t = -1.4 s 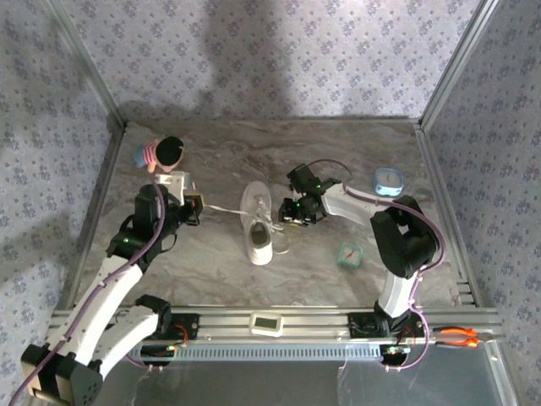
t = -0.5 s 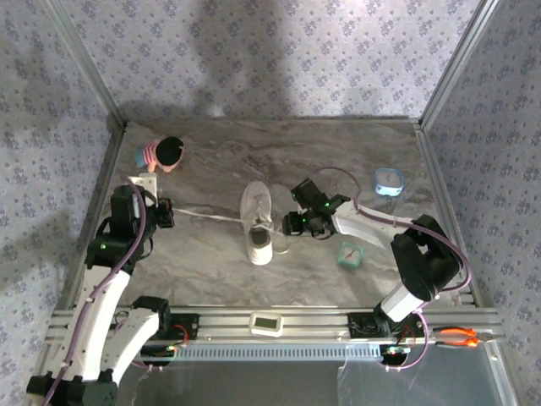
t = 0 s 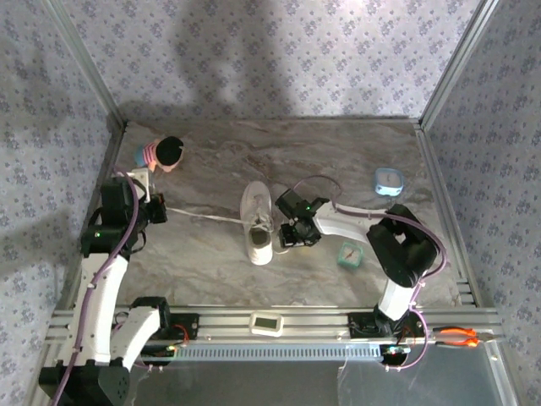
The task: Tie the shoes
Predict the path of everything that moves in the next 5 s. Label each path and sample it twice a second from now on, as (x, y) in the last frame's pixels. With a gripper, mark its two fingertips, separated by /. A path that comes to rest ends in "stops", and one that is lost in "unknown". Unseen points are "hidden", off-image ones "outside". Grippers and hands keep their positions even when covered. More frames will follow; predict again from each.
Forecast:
white shoelace: (240, 221) (241, 218) (243, 216) (245, 214) (253, 217) (261, 219) stops
robot's left gripper: (159, 200)/(159, 200) (135, 188)/(135, 188) (132, 197)/(132, 197) (117, 217)/(117, 217) (129, 218)/(143, 216) (205, 208)/(215, 220) (233, 220)/(236, 229) (245, 206)/(247, 215) (248, 209)/(250, 219) (244, 213)/(246, 225) (248, 223)/(248, 223)
robot's right gripper: (287, 243)/(298, 242) (316, 224)/(316, 224) (342, 201)/(342, 201) (333, 204)/(333, 204) (318, 207)/(318, 207) (312, 205)/(312, 205) (311, 206)/(311, 206) (309, 203)/(309, 203) (312, 199)/(312, 199) (313, 200)/(313, 200) (318, 193)/(318, 193)

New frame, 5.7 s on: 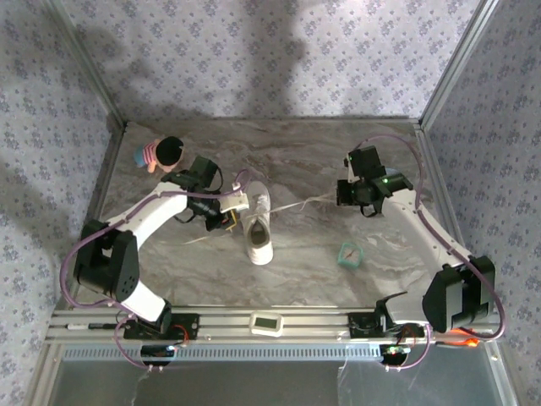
white shoelace: (266, 213) (269, 215) (266, 218) (262, 221) (260, 223) (260, 223) (260, 223) (260, 220) (260, 217) (256, 216) (256, 214)
robot's left gripper: (233, 224)/(233, 224) (232, 225)/(232, 225) (227, 224)/(229, 229) (206, 201)/(225, 224) (188, 209)/(210, 226) (212, 226)/(222, 243) (217, 229)/(224, 246) (219, 237)/(219, 237) (222, 210)/(222, 210) (226, 194)/(226, 194) (226, 191)/(226, 191)
robot's right gripper: (345, 193)/(345, 193) (354, 208)/(354, 208) (351, 209)/(355, 210) (329, 208)/(348, 208) (309, 216)/(328, 214) (292, 217)/(310, 214) (295, 219)/(313, 215) (304, 219)/(322, 216) (276, 213)/(293, 206) (238, 205)/(251, 193) (239, 197)/(239, 197)

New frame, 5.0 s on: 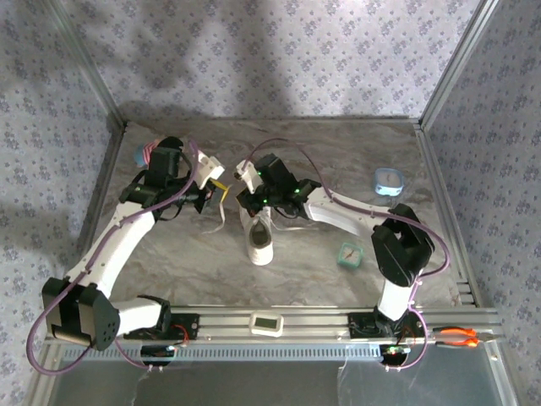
white shoelace: (256, 214) (257, 213) (258, 214) (259, 215) (259, 215) (260, 216) (260, 214) (262, 213) (263, 213) (269, 208) (258, 200)
robot's left gripper: (226, 191)/(226, 191) (221, 195)/(230, 204) (238, 195)/(243, 205) (246, 190)/(251, 200) (253, 196)/(253, 196) (253, 191)/(253, 191) (252, 188)/(252, 188) (251, 186)/(251, 186) (251, 187)/(251, 187) (249, 191)/(249, 191) (251, 199)/(251, 199)
robot's right gripper: (239, 197)/(239, 197) (246, 191)/(246, 191) (254, 191)/(254, 191) (259, 191)/(259, 191) (258, 191)/(258, 191) (265, 193)/(277, 187) (318, 215)/(335, 219) (324, 225)/(340, 230) (335, 229)/(339, 230) (326, 179)/(326, 179) (237, 153)/(237, 153)

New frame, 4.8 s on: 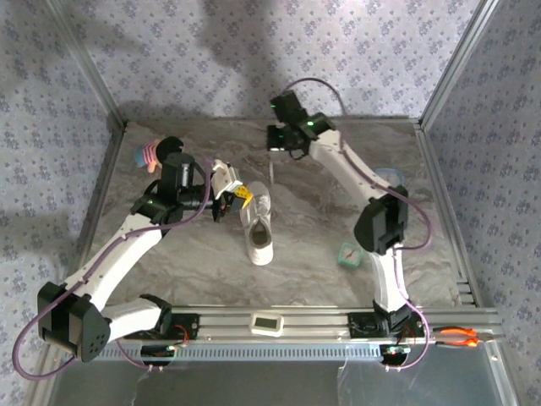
white shoelace: (261, 199) (253, 201) (249, 207) (244, 210) (242, 209) (242, 209) (242, 210) (243, 208) (244, 206) (246, 204) (254, 211)
robot's left gripper: (251, 196)/(251, 196) (250, 200)/(250, 200) (249, 202)/(249, 202) (250, 193)/(250, 193) (251, 190)/(251, 190) (245, 186)/(250, 194) (209, 178)/(222, 182) (199, 206)/(213, 206) (203, 213)/(206, 213) (205, 185)/(205, 185) (251, 223)/(251, 223)
robot's right gripper: (277, 141)/(277, 141) (208, 177)/(214, 175) (245, 155)/(259, 150) (258, 213)/(272, 198) (242, 204)/(254, 188) (247, 193)/(248, 193) (250, 196)/(250, 196) (249, 193)/(249, 193) (250, 195)/(251, 195) (252, 194)/(252, 194) (249, 189)/(249, 189)

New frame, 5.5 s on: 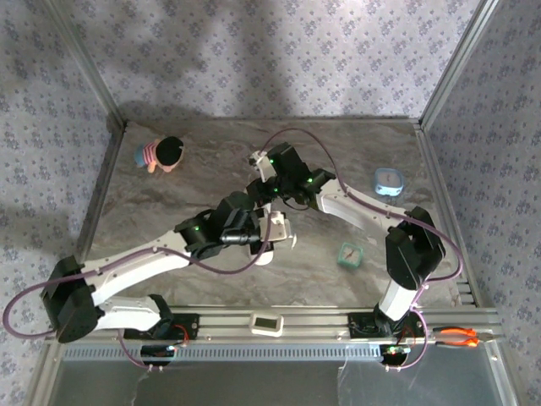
robot's left gripper: (287, 232)/(287, 232) (288, 217)/(291, 235) (227, 214)/(239, 223) (235, 208)/(245, 216) (219, 186)/(231, 191) (234, 189)/(242, 192) (239, 191)/(239, 191) (223, 207)/(223, 207) (222, 189)/(222, 189) (233, 184)/(233, 184) (235, 182)/(235, 182)
robot's right gripper: (248, 192)/(248, 192) (248, 192)/(248, 192) (244, 197)/(244, 197) (240, 200)/(240, 200) (238, 201)/(239, 201) (239, 204)/(240, 204) (235, 213)/(243, 205) (257, 206)/(269, 201) (268, 216)/(278, 214) (274, 240)/(285, 234) (268, 243)/(274, 236)

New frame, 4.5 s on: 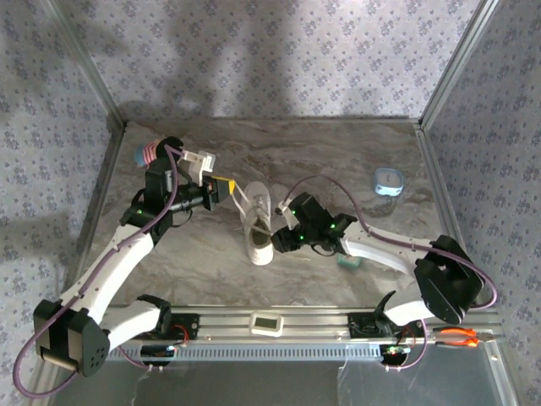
robot's left gripper: (233, 184)/(233, 184) (235, 182)/(235, 182) (236, 183)/(236, 183) (238, 184)/(238, 184) (235, 189)/(235, 189) (217, 203)/(228, 206) (236, 205)/(243, 214) (258, 219)/(262, 229) (263, 219)/(265, 225) (263, 223)/(263, 223) (260, 225)/(260, 225)
robot's right gripper: (274, 240)/(285, 234) (268, 243)/(274, 237) (275, 236)/(275, 236) (287, 223)/(287, 223) (285, 233)/(285, 233) (283, 234)/(283, 234) (278, 230)/(278, 230) (274, 228)/(274, 228) (273, 227)/(273, 227) (277, 216)/(286, 214) (265, 209)/(273, 210)

